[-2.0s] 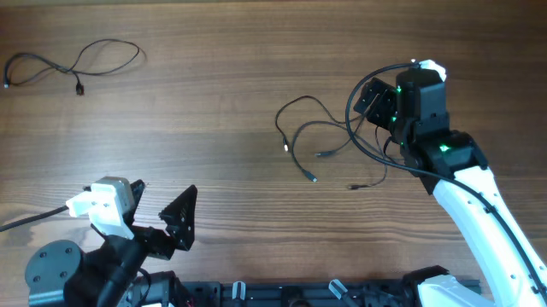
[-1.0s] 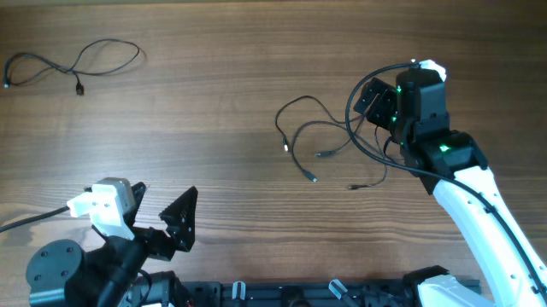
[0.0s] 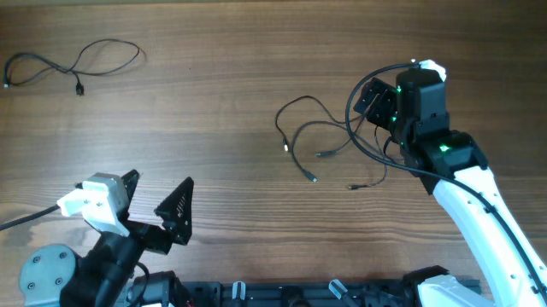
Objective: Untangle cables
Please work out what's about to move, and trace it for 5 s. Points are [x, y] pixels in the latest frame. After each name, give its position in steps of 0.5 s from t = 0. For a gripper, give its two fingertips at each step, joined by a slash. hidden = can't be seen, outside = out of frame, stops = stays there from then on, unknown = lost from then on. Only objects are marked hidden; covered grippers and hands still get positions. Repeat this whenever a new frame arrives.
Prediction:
thin black cable: [338, 136] [338, 136] [338, 136] [338, 136] [333, 130] [299, 113] [260, 138] [233, 175] [226, 161] [213, 123] [199, 85]
robot's left gripper: [139, 171]/[189, 179] [153, 200]/[199, 203] stops
robot's right gripper: [365, 87]/[404, 106] [365, 87]/[404, 106] [357, 88]/[392, 110] [357, 108]/[394, 127] [374, 142]/[375, 143] [347, 22]/[347, 22] [267, 105]/[268, 104] [228, 176]/[246, 155] [217, 152]/[251, 137] [224, 139]/[235, 136] [219, 95]/[219, 95]

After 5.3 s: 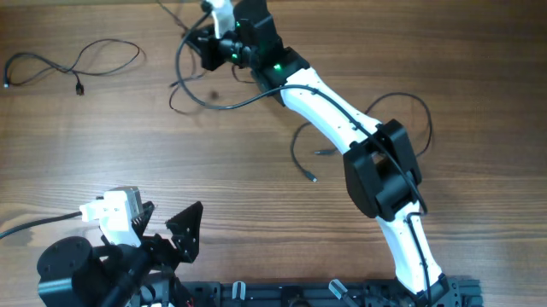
thin black cable: [191, 62] [159, 108] [127, 154] [108, 182] stops
thick black cable: [362, 134] [362, 134] [362, 134] [342, 137] [292, 143] [262, 148] stops
robot's left gripper: [154, 203]/[199, 205] [154, 203]/[199, 205] [154, 203]/[199, 205] [154, 203]/[199, 205] [154, 203]/[199, 205] [154, 203]/[199, 205] [154, 203]/[199, 205] [148, 174]/[193, 179] [158, 179]/[187, 148] [128, 211]/[144, 168] [95, 195]/[114, 166]
robot's right gripper: [178, 40]/[178, 39] [147, 136]/[175, 120] [357, 79]/[394, 100] [349, 132]/[354, 149] [292, 123]/[292, 123] [250, 146]/[280, 126] [321, 74]/[364, 70] [341, 61]/[381, 69] [342, 67]/[381, 76] [342, 75]/[382, 85] [341, 81]/[381, 91]

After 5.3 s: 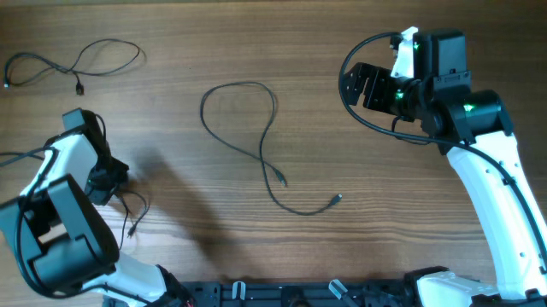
thin black cable: [109, 183] [58, 176] [21, 164] [20, 172] stops
thick black cable: [262, 148] [262, 148] [262, 148] [262, 148] [262, 148] [263, 147] [265, 146] [243, 140] [147, 118] [136, 122] [126, 129]
robot's left gripper: [104, 201]/[115, 189] [58, 171]/[58, 171] outside [1, 171]/[25, 142] [16, 130]/[40, 92] [204, 114]/[240, 94] [255, 162]/[278, 151] [261, 172]/[261, 172] [134, 137]/[134, 137] [116, 164]/[116, 164] [137, 139]/[143, 99]
robot's right gripper: [341, 81]/[381, 91] [341, 82]/[381, 92] [341, 80]/[381, 91] [344, 79]/[384, 90] [344, 79]/[384, 90] [386, 78]/[425, 99] [397, 88]/[436, 110] [399, 90]/[439, 112] [399, 90]/[439, 112] [399, 95]/[439, 117] [399, 94]/[438, 118]

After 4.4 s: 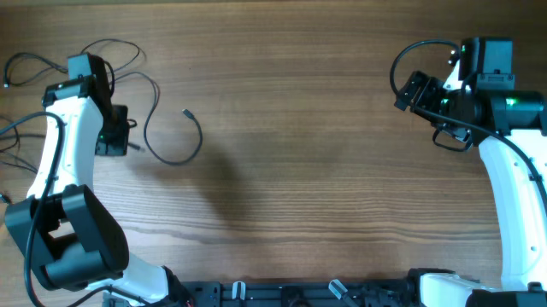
thick black cable: [139, 120] [127, 128] [123, 134] [123, 134] [123, 134] [103, 147] [101, 155] [101, 156] [107, 163] stops
robot's left gripper: [120, 146]/[120, 146] [124, 148]/[122, 107] [181, 126]/[214, 106] [193, 121]/[206, 113] [196, 123]/[196, 123] [110, 78]/[110, 77] [45, 149]/[45, 149] [79, 158]/[97, 136] [63, 127]/[95, 91] [83, 153]/[127, 121] [93, 181]/[137, 149]
robot's right gripper: [399, 94]/[439, 116] [399, 93]/[438, 116] [395, 106]/[434, 129] [393, 111]/[430, 133] [392, 115]/[430, 138] [392, 115]/[430, 138] [392, 115]/[430, 137] [392, 113]/[430, 136] [390, 112]/[427, 134] [390, 103]/[427, 125] [390, 101]/[427, 124]

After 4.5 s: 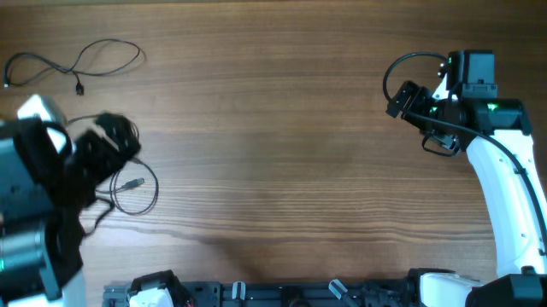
robot's left gripper: [83, 153]/[127, 121] [93, 181]/[137, 149] [96, 197]/[146, 172] [94, 222]/[145, 199] [92, 253]/[145, 239] [101, 289]/[154, 280] outside outside outside outside [95, 231]/[147, 226]

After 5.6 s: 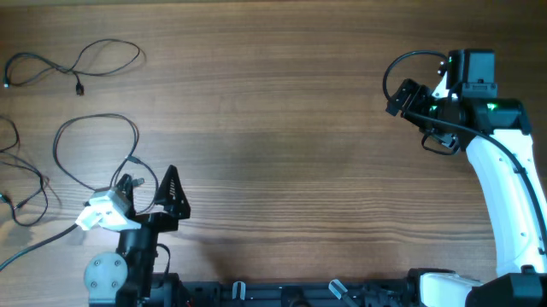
robot's left gripper: [129, 175]/[172, 167] [139, 166]/[177, 158] [147, 167]/[183, 159] [147, 167]/[183, 159] [146, 167]/[184, 159] stops
robot's right gripper: [390, 101]/[426, 123] [390, 101]/[426, 123] [390, 101]/[426, 123] [390, 101]/[426, 123] [390, 101]/[426, 123] [390, 101]/[426, 123] [391, 100]/[427, 122] [391, 98]/[428, 121] [395, 119]/[432, 132] [395, 150]/[435, 149] [390, 157]/[429, 156]

